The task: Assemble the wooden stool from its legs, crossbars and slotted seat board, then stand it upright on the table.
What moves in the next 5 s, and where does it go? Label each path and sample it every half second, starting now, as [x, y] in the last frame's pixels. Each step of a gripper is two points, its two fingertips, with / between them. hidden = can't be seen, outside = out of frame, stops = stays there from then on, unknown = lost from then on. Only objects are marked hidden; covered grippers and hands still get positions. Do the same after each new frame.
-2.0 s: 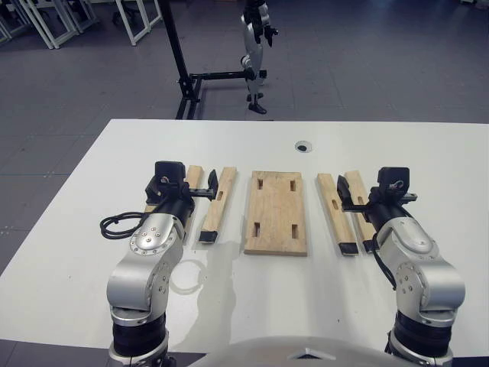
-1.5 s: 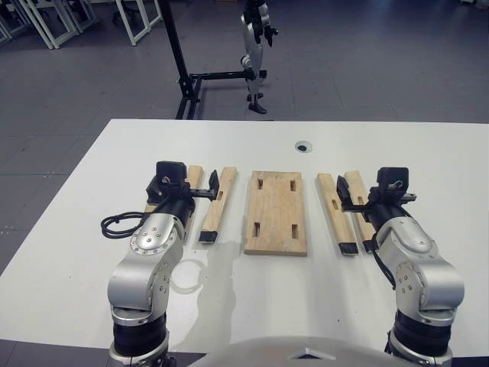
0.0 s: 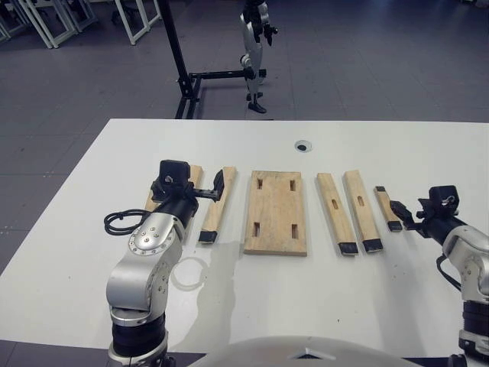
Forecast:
short wooden crossbar: [388, 209] [388, 209] [383, 209] [416, 171] [321, 146] [273, 157] [272, 156] [262, 164] [245, 157] [229, 151] [213, 148]
left gripper: [163, 173]/[222, 170] [167, 166]/[226, 163] [167, 165]/[227, 162] [167, 168]/[225, 167] [241, 155]/[272, 146] [269, 151]/[289, 139] [277, 156]/[285, 151] [259, 143]/[268, 136] [239, 138]/[249, 132] [219, 133]/[230, 128] [201, 131]/[213, 128]
right gripper: [390, 201]/[443, 199] [381, 219]/[424, 217] [381, 220]/[397, 218] [411, 183]/[429, 183] [323, 162]/[337, 156] [279, 175]/[292, 168] [277, 174]/[291, 168] [269, 183]/[283, 177] [270, 187]/[286, 177] [271, 190]/[289, 177] [274, 191]/[296, 175]

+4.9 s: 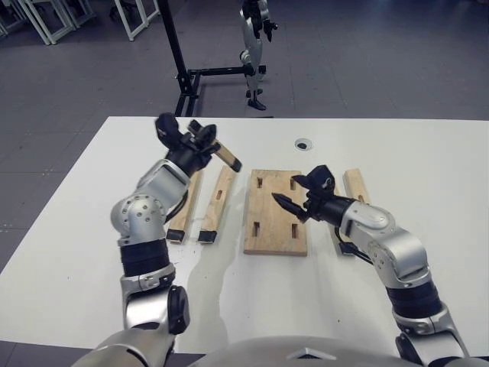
short wooden crossbar: [215, 146] [203, 157] [191, 168] [178, 180] [191, 185] hidden hidden [170, 187] [173, 189] [189, 202] [189, 202]
slotted wooden leg: [186, 203] [186, 203] [187, 203] [187, 203] [200, 208] [190, 210] [186, 210] [185, 210] [190, 208] [217, 199] [217, 199]
slotted wooden leg: [219, 205] [219, 205] [219, 205] [219, 205] [220, 205] [220, 205] [220, 205] [220, 205] [222, 205] [230, 203] [230, 203]
left gripper: [203, 128]/[215, 125] [192, 139]/[204, 138] [181, 149]/[193, 150] [170, 160]/[183, 162] [184, 165]/[196, 168] [173, 171]/[186, 170] [151, 153]/[177, 150] [133, 123]/[171, 119] [124, 95]/[166, 90] [125, 111]/[166, 106] [165, 161]/[211, 161]
right gripper: [272, 193]/[292, 177] [281, 181]/[310, 168] [290, 168]/[329, 160] [300, 156]/[348, 152] [300, 155]/[348, 151] [299, 154]/[348, 151] [298, 155]/[346, 151] [297, 155]/[345, 152] [296, 154]/[345, 152] [297, 151]/[346, 149] [298, 155]/[347, 153]

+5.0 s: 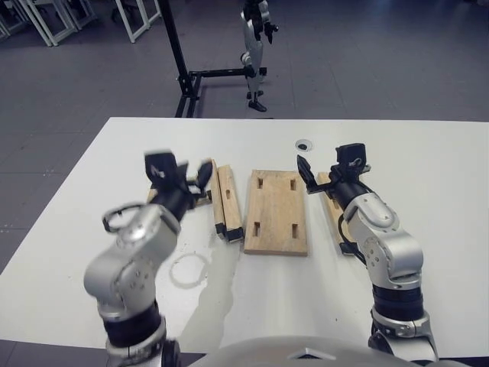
short wooden crossbar: [189, 202] [189, 202] [189, 202] [189, 202] [191, 202] [188, 201] [183, 199] [178, 196] [201, 121] [226, 61] [259, 57]
slotted wooden leg: [217, 199] [217, 199] [217, 199] [217, 199] [219, 199] [215, 199] [209, 198] [203, 198] [233, 127] [265, 70] [300, 70]
left gripper: [165, 161]/[211, 161] [183, 222]/[223, 224] [179, 190]/[219, 190] [186, 209]/[222, 210] [196, 200]/[231, 201] [202, 210]/[225, 212] [195, 212]/[215, 214] [189, 214]/[206, 216] [212, 157]/[230, 161] [235, 112]/[254, 117] [261, 114]/[281, 121]
right gripper: [298, 155]/[347, 153] [296, 160]/[344, 156] [295, 162]/[343, 158] [295, 161]/[343, 158] [293, 162]/[342, 158] [293, 162]/[342, 158] [294, 164]/[342, 161] [294, 166]/[342, 163] [288, 112]/[311, 126] [281, 71]/[284, 99] [270, 83]/[277, 108]

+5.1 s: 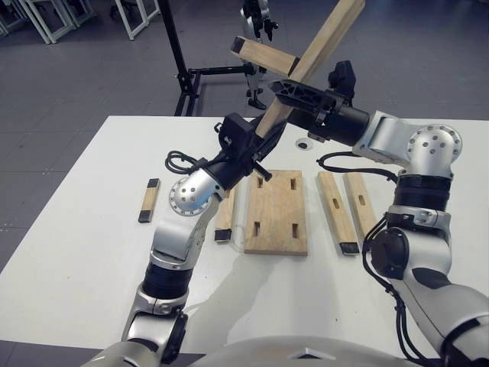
short wooden crossbar: [265, 57] [268, 70] [269, 84] [290, 76] [309, 55] [314, 41] [310, 47] [298, 76] [274, 140] [269, 148] [270, 159]
slotted wooden leg: [307, 70] [307, 83] [308, 95] [328, 84] [348, 68] [354, 59] [351, 63] [338, 83] [305, 144] [298, 152] [303, 164]
slotted wooden seat board: [276, 213] [276, 213] [276, 213] [276, 213] [276, 213] [276, 213] [274, 215] [264, 220] [248, 219] [250, 219] [252, 217]
left gripper: [266, 114]/[287, 122] [268, 124]/[287, 131] [274, 123]/[293, 141] [281, 151]/[299, 173] [267, 185]/[280, 209] [257, 208]/[260, 232] [254, 205]/[256, 229] [244, 214]/[242, 233] [225, 205]/[222, 222] [227, 203]/[225, 219] [228, 201]/[228, 218]
right gripper: [268, 85]/[275, 109] [267, 95]/[270, 106] [269, 109]/[273, 119] [292, 95]/[296, 105] [311, 76]/[314, 87] [315, 65]/[318, 76] [312, 71]/[315, 82] [300, 98]/[305, 104] [278, 158]/[287, 155] [273, 167]/[281, 162] [274, 182]/[282, 171]

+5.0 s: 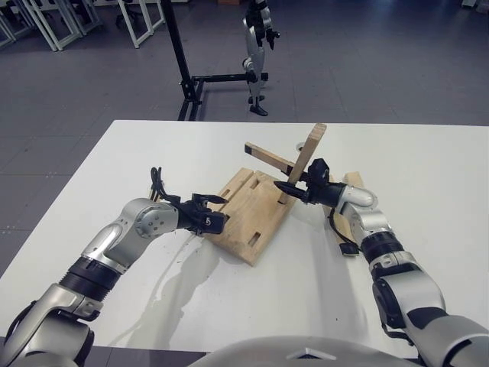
short wooden crossbar: [270, 159] [277, 160] [285, 161] [290, 162] [290, 162] [290, 164] [289, 167] [289, 171] [290, 167] [280, 171] [280, 171]
slotted wooden leg: [303, 164] [311, 164] [320, 165] [325, 165] [325, 165] [325, 167] [325, 170] [325, 174] [326, 171] [317, 172] [317, 172]
slotted wooden seat board: [252, 217] [258, 221] [265, 225] [270, 228] [270, 228] [270, 231] [270, 232] [270, 234] [270, 233] [262, 239] [262, 239]
left gripper: [228, 201]/[228, 218] [234, 205]/[233, 222] [241, 210]/[240, 227] [244, 213]/[244, 230] [243, 213]/[244, 230] [242, 216]/[244, 233] [242, 217]/[244, 234] [241, 217]/[244, 234] [236, 216]/[244, 235] [236, 212]/[257, 232] [232, 153]/[257, 160]
right gripper: [274, 182]/[282, 171] [279, 186]/[289, 172] [286, 190]/[298, 173] [293, 202]/[305, 183] [313, 206]/[326, 187] [383, 57]/[410, 57] [346, 67]/[363, 68] [309, 76]/[316, 80] outside [362, 225]/[391, 224] [359, 229]/[395, 227]

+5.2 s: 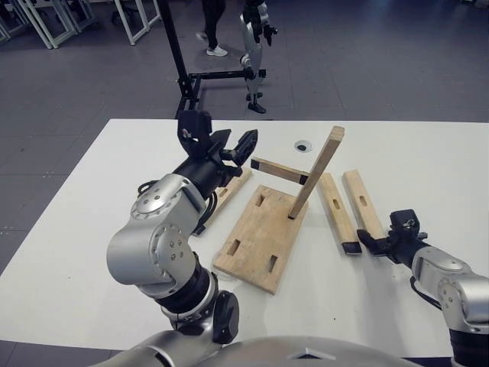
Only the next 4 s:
slotted wooden leg: [366, 212] [373, 209] [419, 65] [300, 51] [242, 91] [227, 114] [224, 131] [193, 109] [183, 91]
left gripper: [231, 130]/[257, 131] [204, 121]/[227, 122] [206, 104]/[221, 106] [248, 104]/[242, 106] [260, 112]/[249, 111] [260, 120]/[251, 119] [257, 135]/[250, 137] [233, 117]/[230, 123] [226, 100]/[225, 108]
right gripper: [358, 230]/[397, 228] [370, 224]/[390, 219] [407, 90]/[423, 91] [300, 79]/[318, 79] [264, 133]/[280, 124] [259, 163]/[273, 149] [269, 140]/[281, 130] [278, 219]/[287, 196] [272, 293]/[279, 256]

